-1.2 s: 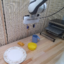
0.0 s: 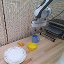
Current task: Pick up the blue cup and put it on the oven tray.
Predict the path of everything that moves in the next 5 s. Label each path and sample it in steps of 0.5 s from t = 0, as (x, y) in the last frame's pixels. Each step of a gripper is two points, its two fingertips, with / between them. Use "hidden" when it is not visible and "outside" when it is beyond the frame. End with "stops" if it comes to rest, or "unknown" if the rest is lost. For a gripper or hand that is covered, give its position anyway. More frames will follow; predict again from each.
blue cup: (35, 39) (35, 39) (35, 39) (35, 39) (35, 39) (34, 38) (35, 31) (39, 27) (44, 23) (49, 23) (53, 25)
gripper: (41, 30)/(36, 31) (41, 33)/(37, 34) (40, 36)/(36, 37) (39, 38)/(35, 39) (37, 38)/(35, 38) (36, 38)/(36, 38) (38, 31)/(37, 31) (41, 25)/(41, 25) (47, 22)/(47, 22) (53, 22)/(52, 22) (57, 24)/(57, 24)

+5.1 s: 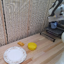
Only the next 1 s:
blue cup: (54, 25) (53, 28) (52, 28)
gripper: (58, 24)/(58, 24) (57, 27)/(57, 27) (57, 26)/(55, 27)

